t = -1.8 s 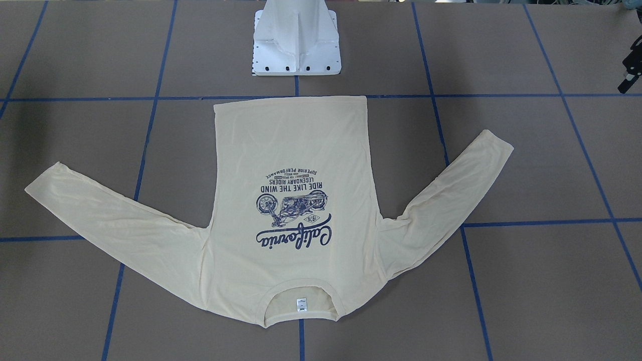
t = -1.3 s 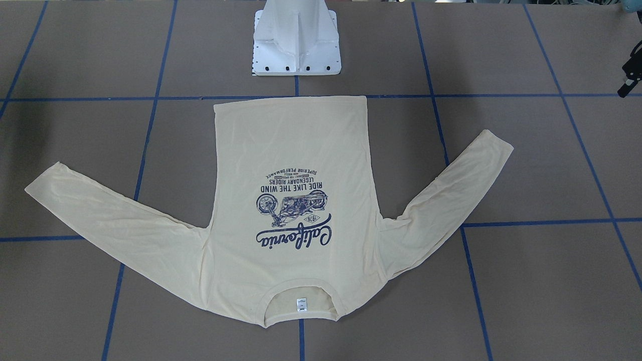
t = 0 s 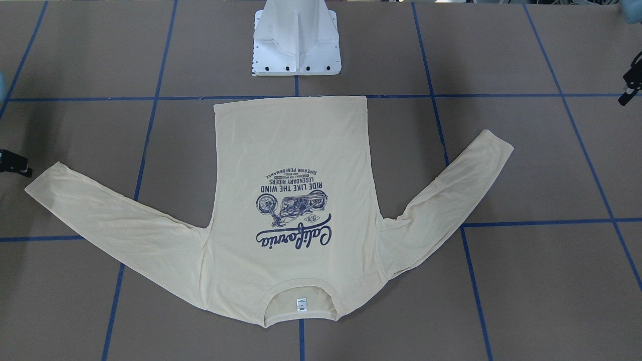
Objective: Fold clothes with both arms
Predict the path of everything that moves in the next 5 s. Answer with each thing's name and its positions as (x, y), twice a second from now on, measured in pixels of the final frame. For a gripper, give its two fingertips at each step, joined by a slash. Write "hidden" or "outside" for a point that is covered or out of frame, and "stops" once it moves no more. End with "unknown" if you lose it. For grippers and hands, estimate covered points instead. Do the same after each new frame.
cream long-sleeve shirt: (286, 215) (286, 215) (286, 215) (286, 215) (286, 215) (286, 215) (289, 215) (298, 216) (308, 215) (315, 213) (318, 212)
robot's right gripper: (31, 174)/outside (44, 183)/(13, 185) (44, 186)/(15, 187) (44, 188)/(16, 189) (42, 189)/(22, 190) (36, 191)/(35, 191) (65, 199)/(64, 199) (171, 209)/(171, 208) (266, 214)/(265, 214) (341, 200)/(340, 200) (372, 181)/(371, 181)

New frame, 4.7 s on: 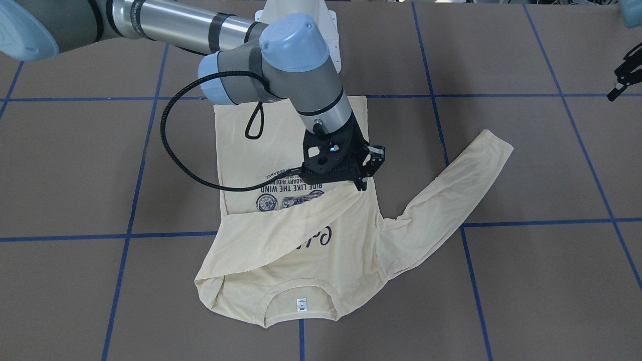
robot's left gripper: outside/(611, 101) outside/(611, 101) outside/(609, 101) (615, 123)/(582, 112) (567, 144)/(536, 135) (542, 152)/(514, 144) (524, 147)/(503, 140) (519, 147)/(504, 142) (519, 150)/(504, 145) stops
robot's right gripper: (363, 188)/(362, 188) (375, 183)/(375, 183) (396, 189)/(380, 192) (410, 183)/(367, 188) (316, 199)/(278, 201) (257, 211)/(220, 212) (239, 206)/(203, 208) stops

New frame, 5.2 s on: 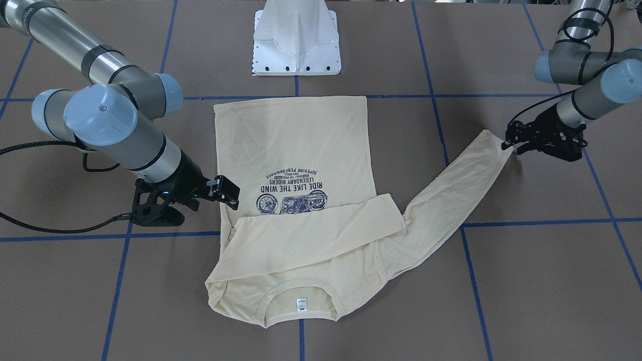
cream long-sleeve shirt: (318, 212) (318, 212) (318, 212) (317, 212) (313, 213) (307, 213) (303, 213) stops
robot's left gripper: (517, 153)/(502, 148) (515, 152)/(503, 148) (509, 149)/(508, 148) (499, 144)/(499, 144) (449, 157)/(449, 157) (369, 164)/(369, 164) (283, 170)/(283, 170) (243, 173)/(243, 173) (232, 170)/(232, 170) (226, 173)/(225, 172) (237, 173)/(210, 167)
robot's right gripper: (236, 206)/(200, 207) (237, 206)/(201, 207) (237, 206)/(201, 207) (237, 206)/(200, 207) (195, 208)/(159, 208) (133, 208)/(98, 208) (118, 211)/(82, 211) stops

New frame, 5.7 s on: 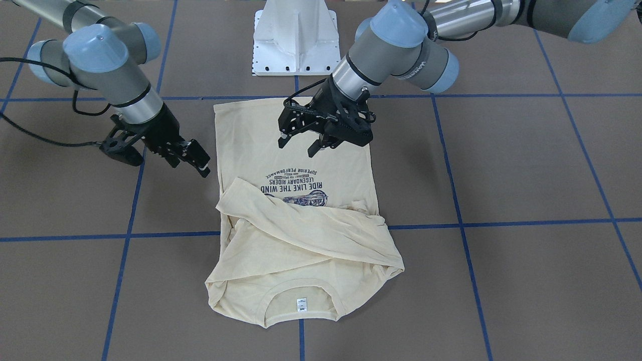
robot's left gripper: (306, 155)/(278, 146) (328, 156)/(302, 147) (329, 156)/(303, 147) (330, 156)/(303, 147) (330, 156)/(304, 147) (330, 157)/(304, 148) (331, 157)/(304, 148) (330, 157)/(304, 148) (333, 156)/(307, 148) (355, 140)/(331, 134) (374, 104)/(350, 102)
robot's right gripper: (205, 176)/(176, 167) (230, 142)/(207, 132) (227, 126)/(206, 116) (226, 114)/(206, 105) (226, 113)/(207, 104) (225, 113)/(210, 105) (225, 111)/(212, 105) (223, 110)/(216, 106) (218, 106)/(218, 106) (215, 97)/(215, 97) (216, 88)/(216, 88)

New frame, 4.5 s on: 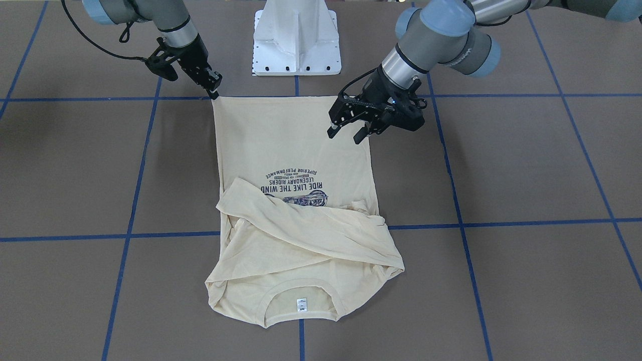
cream long-sleeve shirt: (298, 212) (297, 209) (296, 207) (295, 205) (295, 205) (295, 205) (295, 206) (296, 208) (296, 212) (296, 224) (296, 226)
robot's left gripper: (354, 143)/(329, 137) (373, 107)/(349, 104) (371, 95)/(352, 96) (368, 97)/(352, 98) (368, 99)/(355, 100) (361, 100)/(360, 100) (360, 74)/(360, 74) (362, 76)/(362, 76) (383, 133)/(382, 134) (396, 179)/(395, 179) (397, 218)/(397, 218)
robot's right gripper: (215, 98)/(215, 98) (215, 88)/(215, 88) (215, 87)/(215, 87) (215, 87)/(215, 87) (215, 88)/(215, 88) (215, 87)/(215, 87) (211, 77)/(211, 77) (207, 76)/(207, 76) (204, 142)/(204, 142) (185, 206)/(185, 206) (197, 259)/(197, 259)

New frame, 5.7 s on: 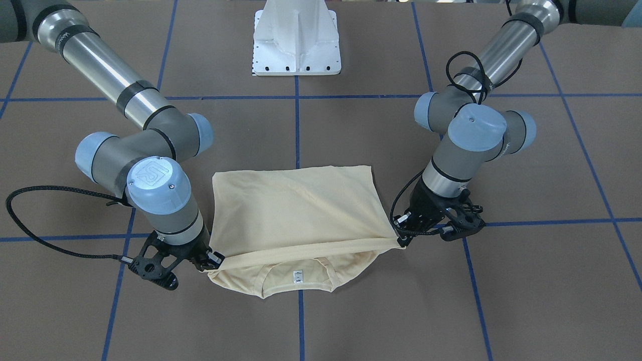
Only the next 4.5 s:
cream long-sleeve shirt: (297, 230) (297, 230) (297, 230) (297, 230) (297, 230) (297, 230) (297, 230) (292, 222) (275, 197) (258, 171)
robot's left gripper: (402, 244)/(401, 244) (403, 245)/(399, 247) (403, 243)/(394, 245) (406, 226)/(395, 227) (407, 222)/(396, 223) (407, 222)/(396, 223) (407, 222)/(397, 223) (408, 223)/(397, 224) (408, 221)/(398, 222) (398, 190)/(388, 190)
robot's right gripper: (203, 266)/(203, 266) (213, 271)/(206, 268) (228, 274)/(207, 264) (222, 233)/(194, 217) (213, 185)/(195, 168) (224, 182)/(211, 166) (223, 184)/(212, 170) (221, 181)/(216, 175) (217, 169)/(217, 168) (217, 99)/(217, 99)

